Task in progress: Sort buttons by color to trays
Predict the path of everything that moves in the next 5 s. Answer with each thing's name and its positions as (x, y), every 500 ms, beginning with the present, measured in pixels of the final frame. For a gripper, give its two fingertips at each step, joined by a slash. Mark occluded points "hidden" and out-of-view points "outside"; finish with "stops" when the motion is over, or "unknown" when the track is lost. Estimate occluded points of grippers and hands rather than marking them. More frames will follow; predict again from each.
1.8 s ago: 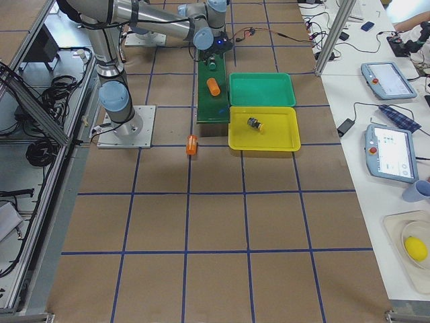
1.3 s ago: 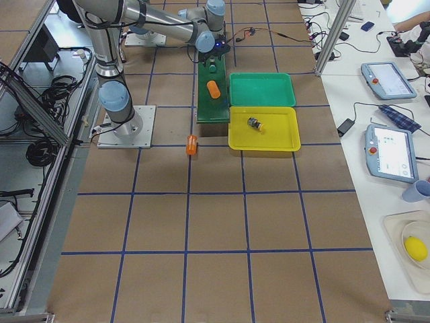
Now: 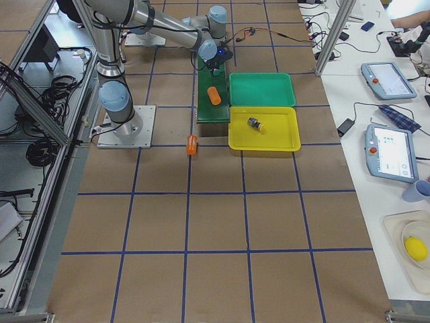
green push button: (216, 70) (223, 71) (241, 77) (253, 82) (257, 84) (260, 86) stops
yellow push button: hidden hidden hidden (212, 61) (212, 63) (212, 65) (212, 67) (213, 69) (213, 71) (214, 72) (217, 73)
orange cylinder: (214, 96) (214, 98) (214, 101) (214, 104) (214, 106) (214, 109) (215, 117) (217, 128) (218, 139) (215, 144) (208, 145)
robot's right gripper: (217, 72)/(212, 74) (223, 72)/(218, 74) (244, 78)/(239, 81) (257, 85)/(251, 88) (258, 76)/(245, 84) (236, 63)/(221, 69) (219, 63)/(204, 69) (220, 63)/(205, 70) (220, 65)/(206, 71) (219, 70)/(205, 76) (217, 76)/(207, 80)

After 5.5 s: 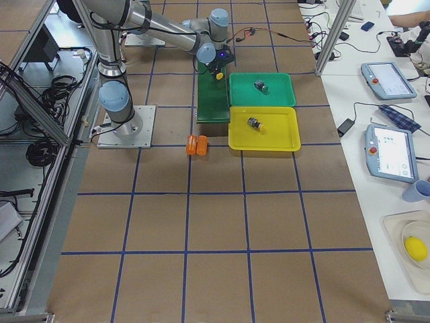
yellow push button: (219, 73) (227, 71) (235, 80) (244, 105) (252, 131) (254, 136) stops
green push button: hidden hidden (213, 62) (213, 64) (213, 66) (213, 69) (213, 71) (214, 74) (214, 77) (214, 80) (213, 83)
robot's right gripper: (219, 74)/(214, 76) (227, 69)/(222, 71) (235, 79)/(230, 82) (244, 112)/(241, 116) (254, 120)/(248, 128) (256, 107)/(246, 118) (241, 73)/(227, 82) (222, 69)/(206, 74) (222, 75)/(206, 79) (222, 77)/(207, 81) (218, 80)/(204, 84)

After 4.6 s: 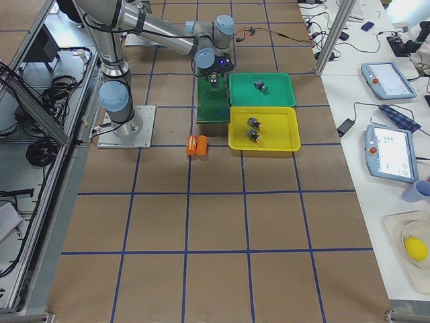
green push button: (214, 81) (213, 83) (217, 84) (230, 83) (242, 81) (247, 82) (243, 87) stops
robot's right gripper: (221, 78)/(206, 81) (218, 82)/(204, 85) (214, 84)/(209, 86) (223, 77)/(218, 79) (244, 75)/(240, 78) (249, 82)/(245, 85) (253, 80)/(243, 87) (248, 64)/(239, 74) (229, 47)/(226, 60) (220, 48)/(219, 61) (219, 48)/(218, 62)

